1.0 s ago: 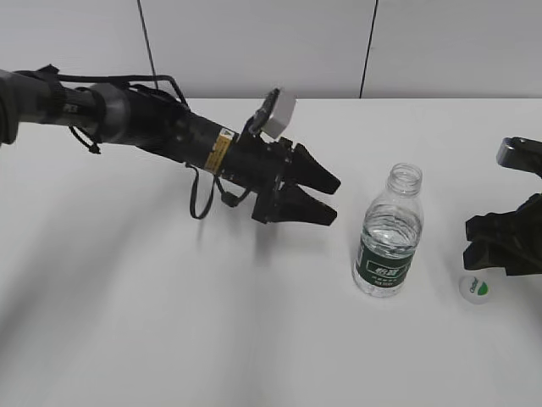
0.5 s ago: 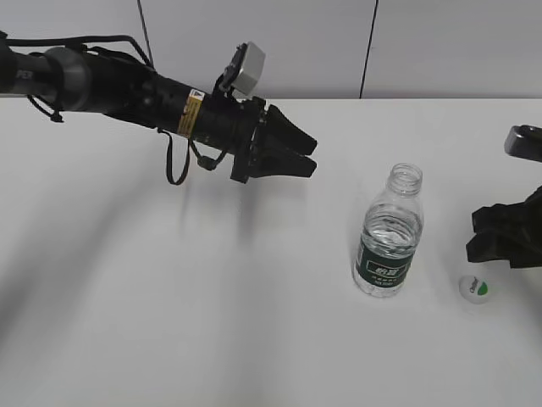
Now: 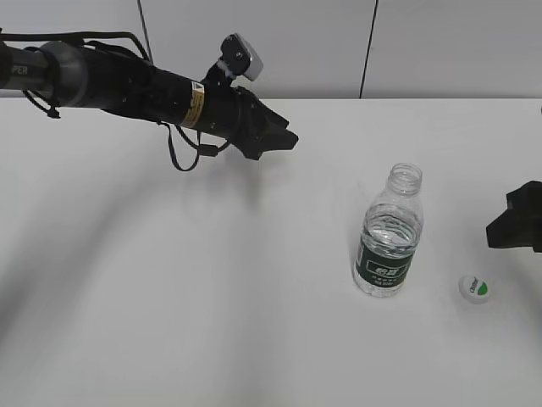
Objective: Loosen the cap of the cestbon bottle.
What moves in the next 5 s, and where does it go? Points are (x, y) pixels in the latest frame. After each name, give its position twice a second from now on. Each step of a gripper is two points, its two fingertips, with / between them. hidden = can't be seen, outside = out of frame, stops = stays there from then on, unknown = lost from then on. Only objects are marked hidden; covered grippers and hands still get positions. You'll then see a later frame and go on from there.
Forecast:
robot's left gripper: (296, 128)/(304, 142) (257, 125)/(270, 137) (224, 144)/(242, 156) (183, 168)/(206, 178) (155, 186)/(178, 194) (58, 228)/(82, 239) outside outside stops
robot's right gripper: (488, 244)/(525, 248) (517, 234)/outside (535, 242)/outside outside outside outside stops

